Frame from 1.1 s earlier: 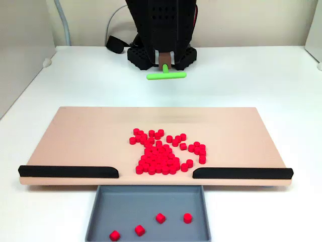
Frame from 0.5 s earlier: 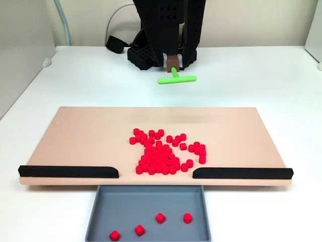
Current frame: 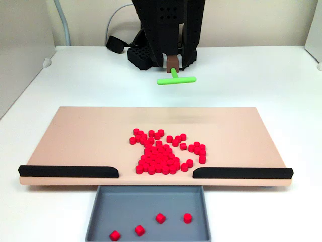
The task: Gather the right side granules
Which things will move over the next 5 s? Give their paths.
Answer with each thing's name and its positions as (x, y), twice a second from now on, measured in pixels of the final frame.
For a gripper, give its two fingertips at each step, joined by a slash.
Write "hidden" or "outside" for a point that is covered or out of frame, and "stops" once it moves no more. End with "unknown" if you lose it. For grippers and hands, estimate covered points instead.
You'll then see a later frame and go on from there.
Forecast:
green T-shaped sweeper with brown handle: (175, 72) (173, 72) (172, 72) (169, 73) (148, 74) (107, 80) (97, 98) (96, 115) (98, 122) (97, 128) (105, 131)
gripper: (164, 65)/(171, 65) (164, 65)/(171, 65) (162, 65)/(169, 65) (161, 66)/(167, 66) (135, 68)/(142, 67) (87, 75)/(92, 73) (76, 96)/(81, 93) (74, 115)/(78, 112) (77, 125)/(80, 121) (78, 132)/(82, 128) (90, 135)/(93, 131)

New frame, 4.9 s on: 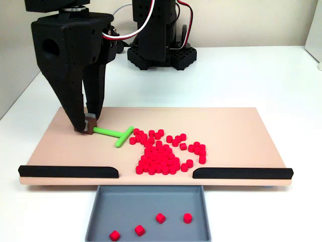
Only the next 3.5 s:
green T-shaped sweeper with brown handle: (103, 131) (114, 130) (122, 131) (127, 129) (125, 114) (149, 90) (166, 86) (169, 83)
gripper: (87, 135)/(91, 132) (99, 134)/(102, 130) (107, 135)/(111, 131) (113, 134)/(117, 131) (98, 114)/(103, 111) (136, 82)/(143, 81) (167, 80)/(175, 81) (164, 76)/(171, 76)

